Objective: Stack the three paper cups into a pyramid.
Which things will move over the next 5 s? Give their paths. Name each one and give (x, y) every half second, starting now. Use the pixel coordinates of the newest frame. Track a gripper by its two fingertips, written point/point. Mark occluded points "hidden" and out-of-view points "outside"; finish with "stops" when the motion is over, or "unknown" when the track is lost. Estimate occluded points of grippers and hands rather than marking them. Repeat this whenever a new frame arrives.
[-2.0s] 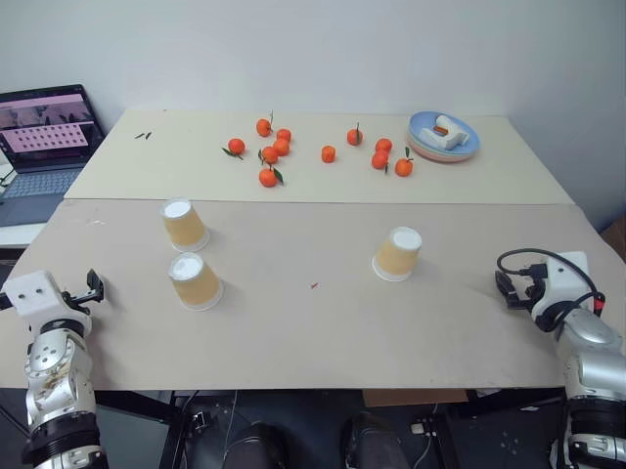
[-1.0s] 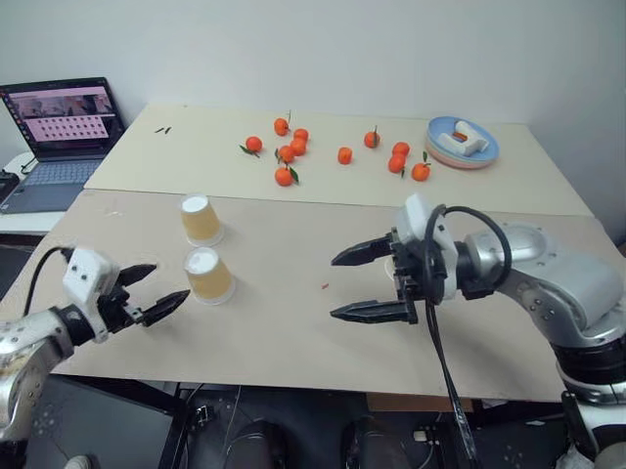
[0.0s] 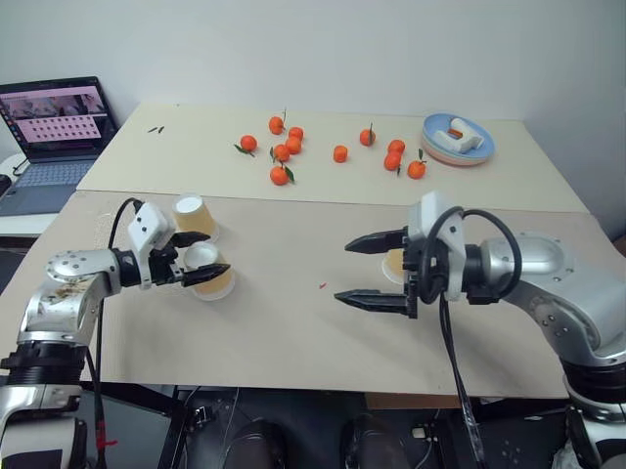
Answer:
tan paper cup: (207, 273) (259, 273) (311, 273) (322, 274) (323, 274) (324, 275) (324, 275) (324, 275) (321, 275) (319, 275) (332, 277)
tan paper cup: (195, 221) (195, 221) (195, 221) (197, 220) (200, 218) (202, 217) (204, 209) (203, 209) (224, 215) (245, 222) (283, 260)
left gripper: (231, 266)/(211, 236) (282, 271)/(269, 242) (333, 276)/(327, 247) (308, 253)/(285, 233) (249, 211)/(197, 208) (202, 226)/(146, 233) (222, 211)/(168, 212) (219, 197)/(179, 198) (240, 207)/(207, 198) (260, 217)/(235, 197) (298, 263)/(281, 234)
right gripper: (334, 295)/(344, 248) (336, 286)/(350, 240) (338, 276)/(355, 232) (337, 276)/(355, 233) (335, 278)/(351, 237) (333, 279)/(346, 238) (332, 279)/(345, 238) (332, 279)/(345, 238) (334, 279)/(349, 239) (336, 279)/(352, 240) (343, 276)/(361, 238)

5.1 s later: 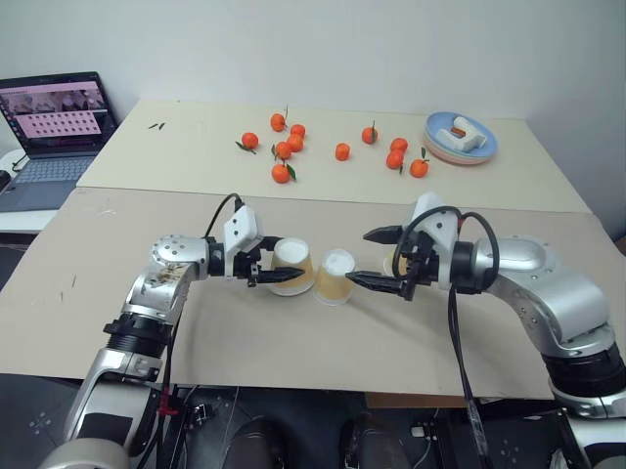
tan paper cup: (407, 257) (407, 257) (407, 257) (410, 257) (406, 255) (399, 252) (395, 249) stops
left gripper: (305, 272)/(291, 241) (302, 276)/(291, 240) (297, 279)/(291, 238) (290, 269)/(285, 222) (291, 271)/(284, 223) (291, 272)/(282, 224) (289, 271)/(281, 224) (286, 272)/(278, 224) stops
right gripper: (344, 276)/(363, 237) (347, 274)/(366, 235) (348, 272)/(368, 234) (409, 268)/(430, 238) (408, 271)/(427, 244) (393, 255)/(413, 228) (388, 246)/(405, 222) (390, 236)/(400, 224) (388, 233)/(399, 222) (392, 229)/(416, 204) (410, 250)/(432, 230)

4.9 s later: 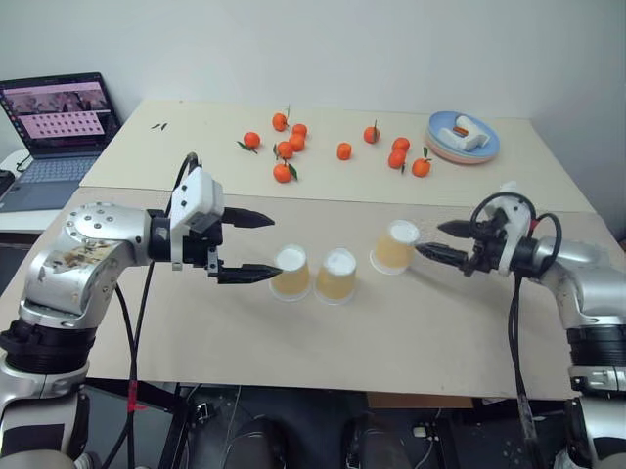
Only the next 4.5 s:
tan paper cup: (395, 247) (393, 247) (395, 247) (397, 245) (372, 189) (325, 196) (313, 225) (312, 239) stops
left gripper: (284, 271)/(275, 223) (282, 273)/(273, 225) (282, 273)/(273, 226) (281, 274)/(272, 227) (244, 270)/(228, 230) (243, 274)/(225, 233) (248, 275)/(232, 233) (250, 276)/(235, 233) (253, 270)/(235, 230) (185, 225)/(138, 225)
right gripper: (414, 247)/(436, 227) (395, 260)/(416, 241) (379, 242)/(403, 221) (383, 241)/(408, 223) (357, 186)/(382, 159) (307, 196)/(330, 158) (294, 227)/(315, 190) (293, 246)/(313, 204) (290, 126)/(308, 100) (416, 201)/(447, 191)

